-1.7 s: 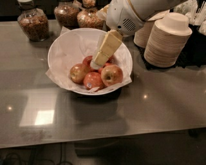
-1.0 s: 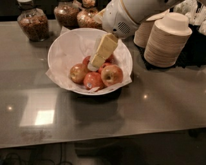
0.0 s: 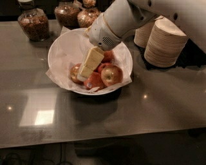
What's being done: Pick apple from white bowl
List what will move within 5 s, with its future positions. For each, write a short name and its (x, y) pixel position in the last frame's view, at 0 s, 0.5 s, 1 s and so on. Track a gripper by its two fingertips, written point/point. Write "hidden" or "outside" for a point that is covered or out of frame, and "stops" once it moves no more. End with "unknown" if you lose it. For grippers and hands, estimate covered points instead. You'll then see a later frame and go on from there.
robot gripper: (81, 79)/(84, 34) (75, 80)/(78, 44) (75, 82)/(79, 49) (77, 83)/(82, 49) (78, 84)/(82, 52) (78, 85)/(81, 54) (77, 84)/(81, 56) (77, 85)/(80, 59) (77, 86)/(80, 60) (79, 88)/(81, 60) (79, 88)/(81, 60)

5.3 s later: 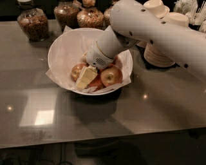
robot gripper: (79, 89)/(81, 60) (78, 89)/(80, 60) (79, 87)/(81, 60) (78, 85)/(81, 60) (77, 82)/(81, 60) (77, 76)/(81, 61) (79, 67)/(80, 64) (80, 66)/(82, 62) (80, 67)/(81, 63) (79, 70)/(81, 62) (79, 70)/(81, 62)

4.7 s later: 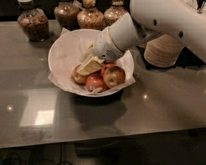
robot gripper: (78, 72)/(81, 60) (79, 68)/(81, 63) (79, 67)/(80, 64) (80, 70)/(81, 61) (81, 79)/(84, 52) (81, 84)/(85, 48) (79, 80)/(84, 52) (78, 73)/(81, 59) (78, 73)/(81, 59) (78, 76)/(82, 56) (78, 73)/(81, 59)

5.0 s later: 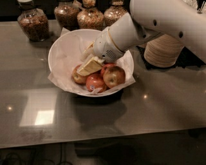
robot gripper: (78, 73)/(81, 59) (78, 72)/(81, 60) (80, 79)/(83, 53) (82, 86)/(87, 45) (83, 87)/(88, 43) (91, 86)/(97, 46) (99, 84)/(105, 48) (105, 84)/(111, 53) (107, 90)/(113, 59) (103, 92)/(111, 61) (102, 89)/(108, 63)

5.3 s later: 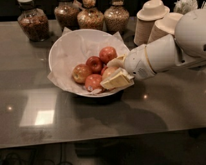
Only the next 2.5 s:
red-yellow apple: (113, 78) (112, 79) (112, 79) (109, 72) (108, 60) (109, 52)
robot gripper: (102, 84)/(107, 65) (101, 85)/(106, 66) (101, 85)/(106, 66) (98, 78)/(102, 59) (98, 67)/(99, 45) (100, 61)/(99, 38)

